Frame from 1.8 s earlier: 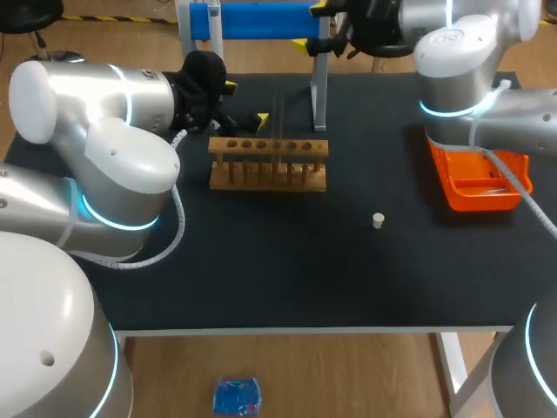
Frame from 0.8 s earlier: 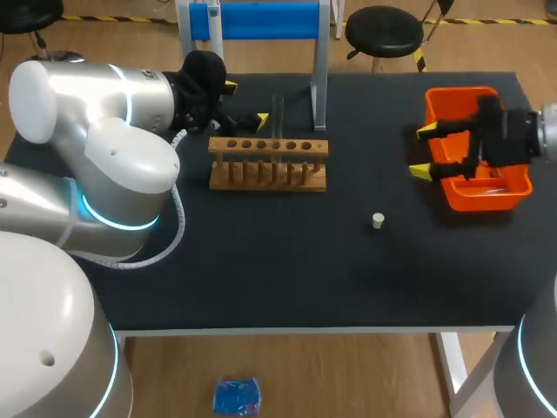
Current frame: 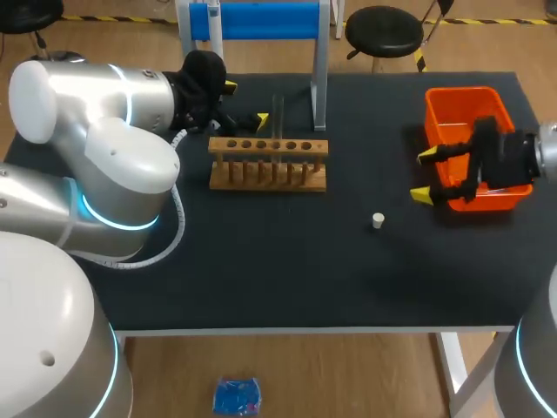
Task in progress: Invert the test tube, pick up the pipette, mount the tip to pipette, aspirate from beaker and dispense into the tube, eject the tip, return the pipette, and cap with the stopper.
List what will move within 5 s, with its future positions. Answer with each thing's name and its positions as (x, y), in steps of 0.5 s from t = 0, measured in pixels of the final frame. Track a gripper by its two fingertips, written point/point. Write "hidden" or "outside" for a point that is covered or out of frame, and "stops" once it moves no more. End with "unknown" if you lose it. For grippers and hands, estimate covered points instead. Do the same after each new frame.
white stopper: (378, 220) (378, 220) (378, 220) (378, 220) (378, 220) (378, 220) (378, 220) (378, 220) (378, 220) (378, 219) (373, 188)
robot's right gripper: (409, 193)/(416, 162) (394, 219)/(402, 188) (381, 238)/(389, 207) (373, 239)/(381, 209) (368, 236)/(377, 208) (366, 233)/(373, 211) (366, 229)/(372, 211) (369, 225)/(374, 211) (368, 225)/(373, 212) (370, 221)/(372, 216) (366, 197)/(368, 191)

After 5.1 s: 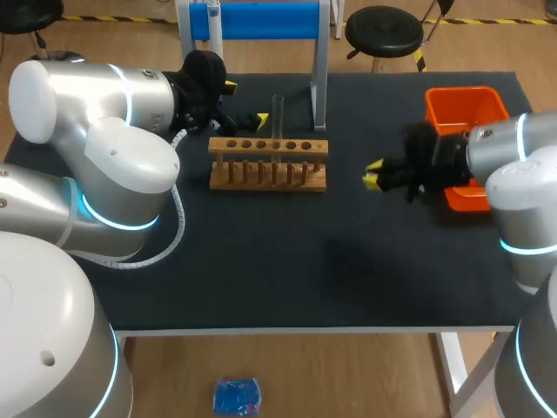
white stopper: (372, 180) (379, 118) (375, 112) (349, 98) (299, 86) (270, 84) (271, 82) (274, 84) (276, 87) (278, 90) (279, 91)
robot's right gripper: (363, 184)/(365, 178) (369, 119)/(371, 112) (376, 116)/(378, 109) (338, 100)/(339, 93) (283, 84)/(284, 78) (257, 87)/(258, 81) (260, 82)/(261, 76) (268, 83)/(269, 77) (267, 89)/(268, 83) (268, 92)/(269, 86) (270, 95)/(271, 89)

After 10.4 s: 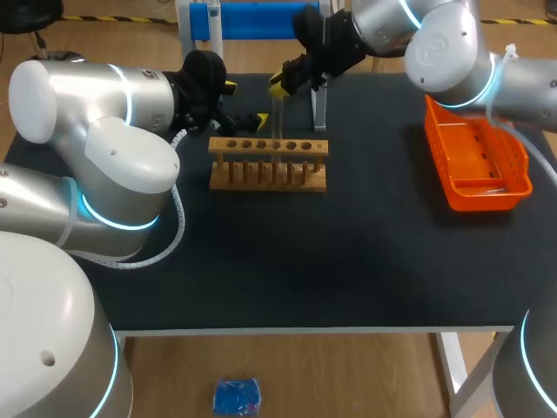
robot's right gripper: (269, 93)/(269, 87) (270, 98)/(271, 92) (267, 92)/(268, 86) (266, 94)/(267, 89) (266, 96)/(267, 90) (268, 102)/(268, 97) (268, 105)/(269, 99) (266, 105)/(270, 81) (270, 98)/(273, 76) (273, 86)/(273, 84) (276, 83)/(276, 83)

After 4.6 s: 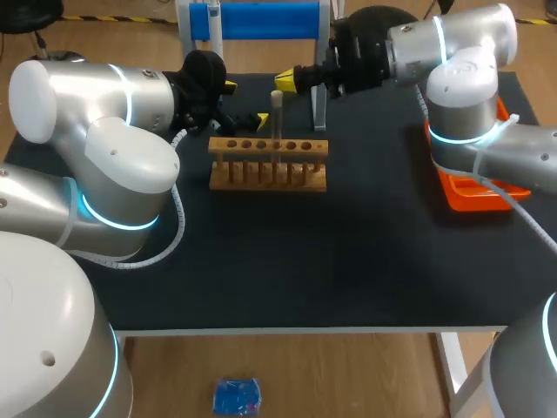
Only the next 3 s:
robot's right gripper: (273, 84)/(273, 84) (275, 83)/(275, 83) (271, 83)/(271, 83) (269, 87)/(269, 87) (269, 89)/(269, 89) (270, 87)/(270, 85) (281, 82)/(278, 56)

